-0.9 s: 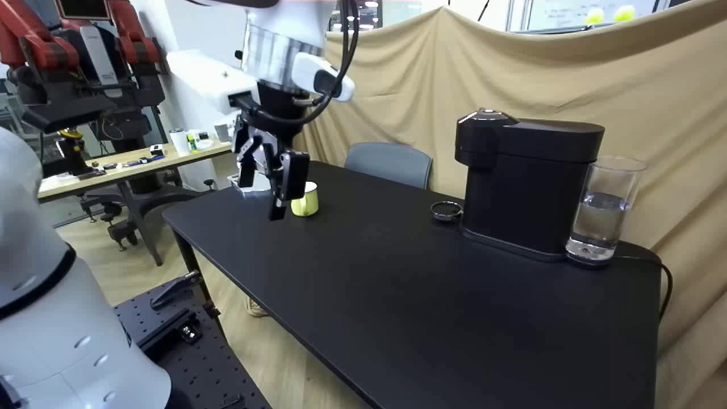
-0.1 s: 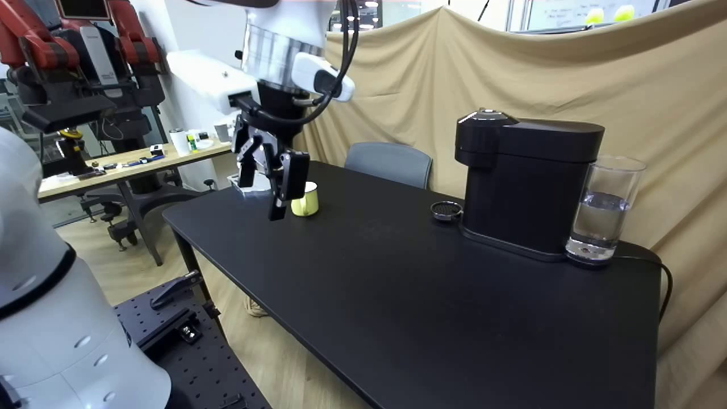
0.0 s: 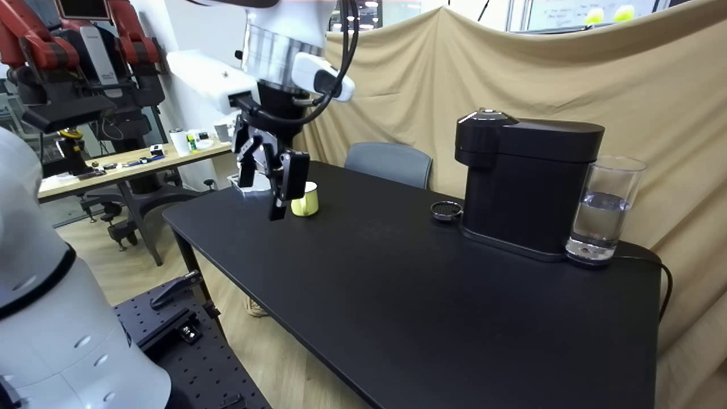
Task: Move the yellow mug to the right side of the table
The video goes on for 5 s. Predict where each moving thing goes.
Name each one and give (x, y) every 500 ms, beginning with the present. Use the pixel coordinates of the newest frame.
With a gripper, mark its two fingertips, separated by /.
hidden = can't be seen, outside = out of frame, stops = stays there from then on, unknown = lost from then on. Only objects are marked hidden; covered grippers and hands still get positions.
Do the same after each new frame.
gripper: (277, 217)/(248, 188) (319, 212)/(287, 192) (321, 212)/(292, 201) (318, 210)/(290, 200) (328, 193)/(300, 189) (335, 174)/(309, 174) (320, 175)/(295, 174) (331, 186)/(307, 186) (329, 196)/(314, 195) (319, 195)/(317, 195) (320, 191)/(317, 191)

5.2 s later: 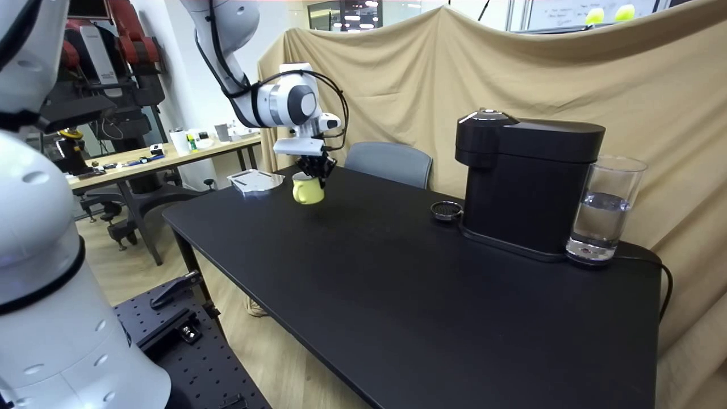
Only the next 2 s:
yellow mug: (308, 189) (325, 200) (337, 223) (341, 236) (339, 239)
gripper: (323, 186)/(320, 186) (341, 196)/(338, 196) (353, 224)/(351, 223) (356, 235)/(353, 233) (354, 241)/(352, 239)

